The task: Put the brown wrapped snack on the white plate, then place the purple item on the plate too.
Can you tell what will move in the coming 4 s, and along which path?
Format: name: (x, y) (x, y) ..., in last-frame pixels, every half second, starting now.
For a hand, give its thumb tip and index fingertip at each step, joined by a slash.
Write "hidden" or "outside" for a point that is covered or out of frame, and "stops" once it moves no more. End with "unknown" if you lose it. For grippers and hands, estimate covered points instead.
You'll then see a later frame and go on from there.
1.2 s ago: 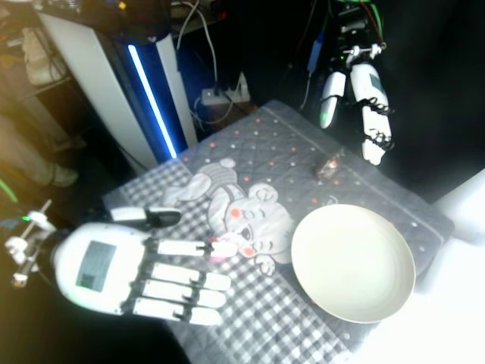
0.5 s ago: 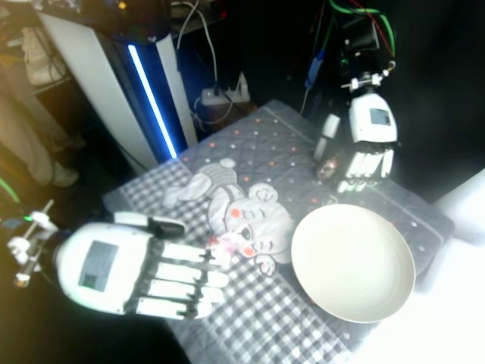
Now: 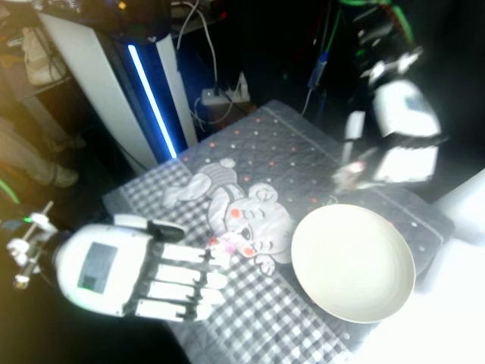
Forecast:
brown wrapped snack: (349, 174) (359, 240) (346, 246) (346, 246) (346, 246) (346, 246) (346, 246) hidden (352, 249)
pink-purple wrapped item: (225, 246) (225, 246) (225, 246) (225, 245) (226, 244) (216, 242) hidden hidden (315, 256)
left robot hand: (183, 234)/(229, 260) (189, 228)/(235, 251) (194, 225)/(243, 244) (198, 240)/(238, 256) (201, 229)/(243, 254) (204, 231)/(233, 249) (251, 219)/(275, 225) (320, 218)/(344, 220) (340, 181)/(402, 168)
right robot hand: (343, 167)/(360, 186) (344, 199)/(396, 240) (309, 159)/(356, 197) (302, 148)/(342, 181) (298, 144)/(335, 176) (294, 147)/(333, 180) (292, 146)/(330, 179) (292, 143)/(326, 172) (296, 124)/(333, 143)

